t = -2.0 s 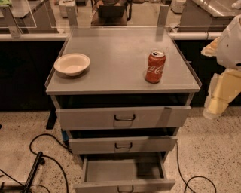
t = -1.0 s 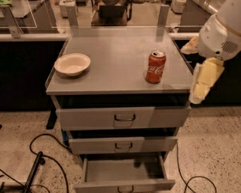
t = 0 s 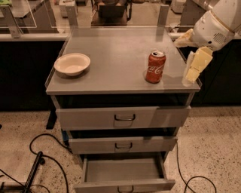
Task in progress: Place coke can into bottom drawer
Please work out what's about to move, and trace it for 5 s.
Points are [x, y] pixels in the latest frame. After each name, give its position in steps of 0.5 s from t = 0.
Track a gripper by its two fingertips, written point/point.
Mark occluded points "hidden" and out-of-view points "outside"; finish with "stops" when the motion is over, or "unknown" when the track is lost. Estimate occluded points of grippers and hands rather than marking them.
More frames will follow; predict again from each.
robot gripper: [186, 84]/[174, 44] [169, 76]/[158, 40] [161, 68]/[152, 33] [158, 63]/[152, 26] [157, 63]/[152, 26] [159, 61]/[156, 24] [160, 64]/[159, 27] [162, 66]/[162, 29] [166, 70]/[168, 34] [162, 75]/[163, 40] [159, 74]/[161, 44]

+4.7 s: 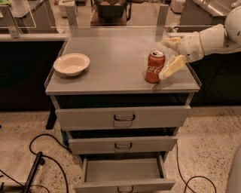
red coke can: [156, 66] [156, 66] [156, 65] [156, 65] [158, 65] [160, 65] [162, 64] [165, 69] [165, 75] [169, 97] [170, 109]
robot gripper: [160, 77]/[162, 41] [158, 73]/[160, 45] [156, 69]/[159, 48] [155, 66]/[159, 50] [157, 67]/[161, 49] [158, 67]/[163, 48] [160, 68]/[167, 47] [162, 74]/[171, 51] [162, 80]/[172, 58] [165, 101]/[173, 80] [166, 112]/[173, 92]

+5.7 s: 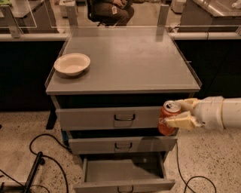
red coke can: [169, 118] [166, 137] [164, 145] [162, 149] [158, 156] [158, 156] [155, 155] [152, 154] [153, 155] [151, 160] [151, 162]
robot gripper: [165, 121]/[174, 102] [161, 139]/[171, 123] [159, 146]/[170, 131] [157, 151]/[168, 136] [153, 159]/[164, 144] [153, 159]/[164, 144] [149, 159]/[161, 145] [146, 160]/[157, 146] [147, 160]/[158, 146] [146, 165]/[156, 152] [145, 167]/[156, 155]

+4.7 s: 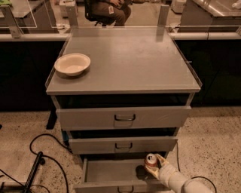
red coke can: [151, 161] [151, 164] [149, 168] [145, 170] [139, 168] [137, 167] [137, 166] [136, 165] [135, 162] stops
robot gripper: [145, 167]/[156, 154] [145, 168]/[156, 156] [143, 171]/[154, 160] [140, 172]/[151, 162] [135, 171]/[145, 161] [133, 169]/[143, 159] [133, 168]/[142, 158] [131, 167]/[141, 157] [130, 164]/[139, 156] stops

